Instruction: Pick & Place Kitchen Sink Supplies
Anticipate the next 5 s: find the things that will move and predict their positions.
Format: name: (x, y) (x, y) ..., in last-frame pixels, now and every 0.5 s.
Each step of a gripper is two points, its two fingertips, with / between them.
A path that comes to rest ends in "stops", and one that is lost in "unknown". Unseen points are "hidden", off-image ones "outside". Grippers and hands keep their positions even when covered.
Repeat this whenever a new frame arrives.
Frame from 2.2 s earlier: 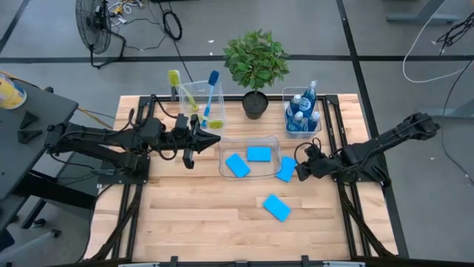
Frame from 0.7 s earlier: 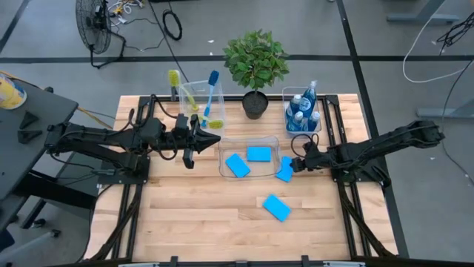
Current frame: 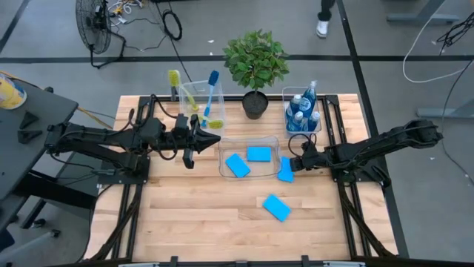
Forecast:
blue sponge: (286, 169) (288, 170) (294, 171) (293, 165) (279, 159) (266, 155) (258, 155) (250, 155) (238, 152) (233, 150) (233, 150)
robot's right gripper: (291, 164)/(294, 163) (292, 164)/(292, 164) (297, 163)/(297, 163) (296, 156)/(296, 156) (284, 144)/(284, 144) (266, 141)/(266, 141) (258, 144)/(258, 144) (251, 146)/(251, 146) (246, 149)/(248, 146) stops

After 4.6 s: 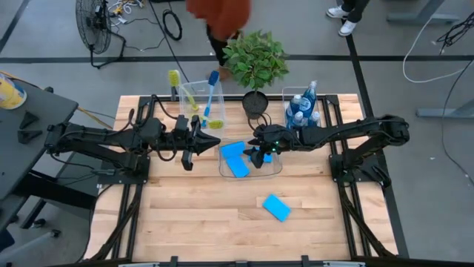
robot's right gripper: (244, 151)/(249, 143) (243, 151)/(248, 143) (244, 157)/(247, 148) (244, 159)/(246, 150) (248, 162)/(250, 152) (260, 194)/(258, 185) (275, 203)/(275, 193) (277, 206)/(280, 197) (278, 205)/(280, 196) (274, 202)/(273, 191) (273, 201)/(273, 191)

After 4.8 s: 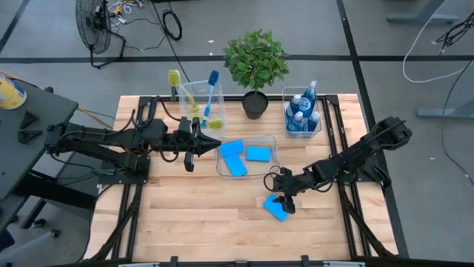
blue sponge with dark scouring side: (276, 208) (276, 208) (276, 208) (273, 212) (269, 215) (257, 207) (242, 185) (239, 163) (251, 161) (257, 161) (258, 163)
robot's right gripper: (272, 201)/(272, 191) (273, 201)/(273, 191) (270, 203)/(270, 194) (269, 204)/(269, 199) (268, 202)/(268, 202) (260, 194)/(260, 194) (243, 177)/(243, 177) (243, 148)/(243, 148) (252, 151)/(253, 149) (249, 160)/(252, 153) (252, 156)/(252, 155)

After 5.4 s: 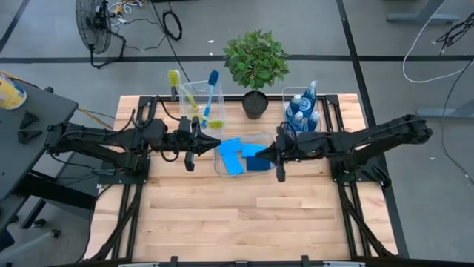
robot's right gripper: (255, 155)/(255, 155) (263, 148)/(263, 148) (268, 155)/(268, 154) (274, 160)/(274, 159) (277, 161)/(277, 161) (282, 162)/(282, 161) (286, 161)/(286, 161) (290, 156)/(290, 155) (293, 151)/(293, 151) stops

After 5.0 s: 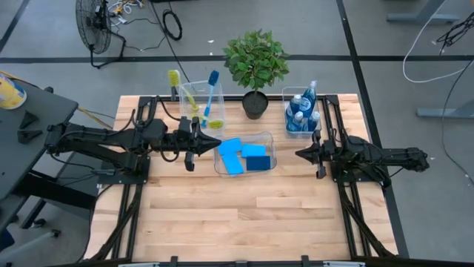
robot's left gripper: (222, 142)/(222, 143) (222, 142)/(222, 143) (222, 142)/(222, 143) (222, 143)/(222, 143) (220, 140)/(220, 141) (201, 144)/(201, 145) (184, 143)/(183, 144) (172, 139)/(172, 140) (170, 141)/(170, 142) (175, 145)/(175, 146) (181, 149)/(181, 150)

